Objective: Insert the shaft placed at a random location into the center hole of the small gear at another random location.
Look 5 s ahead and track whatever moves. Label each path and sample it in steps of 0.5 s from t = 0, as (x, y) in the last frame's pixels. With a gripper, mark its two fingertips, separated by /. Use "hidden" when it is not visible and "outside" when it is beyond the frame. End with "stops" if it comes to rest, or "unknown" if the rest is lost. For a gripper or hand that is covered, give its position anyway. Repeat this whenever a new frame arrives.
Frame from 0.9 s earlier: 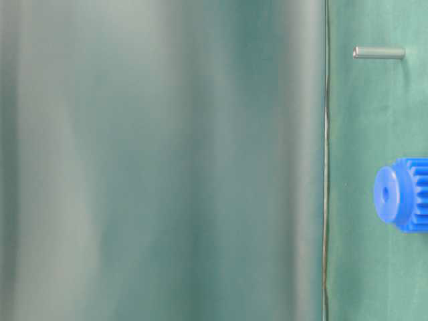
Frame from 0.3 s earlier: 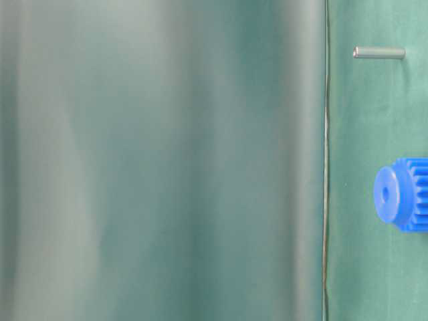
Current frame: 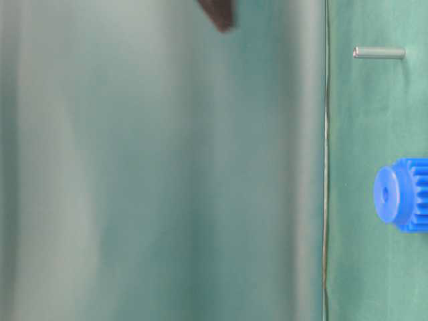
silver metal shaft: (379, 53) (379, 53) (379, 53) (354, 52) (330, 53) (325, 80) (321, 109) (335, 194) (342, 200) (354, 197) (352, 196)
black robot gripper: (225, 31)/(221, 27) (346, 65)/(328, 60) (368, 66)/(349, 60) (338, 64)/(327, 59) (310, 64)/(307, 60) (305, 93)/(302, 88) (300, 124)/(298, 118) (312, 208)/(309, 202) (320, 215)/(317, 209) (333, 214)/(329, 208) (331, 213)/(327, 207)

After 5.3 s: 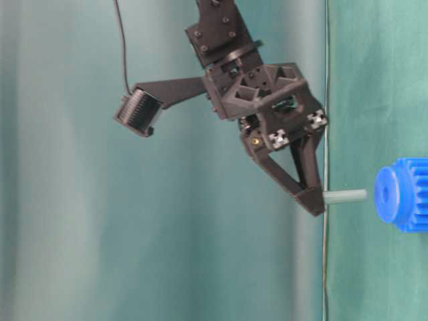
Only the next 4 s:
silver metal shaft: (340, 197) (345, 196) (359, 198) (358, 199) (358, 197) (372, 197) (394, 196) hidden (403, 195)
black robot gripper: (319, 213)/(316, 207) (323, 214)/(319, 208) (337, 216)/(334, 210) (337, 219)/(334, 213) (336, 216)/(332, 210) (349, 216)/(345, 210) (373, 214)/(369, 208) (388, 216)/(371, 204) (355, 209)/(334, 195)

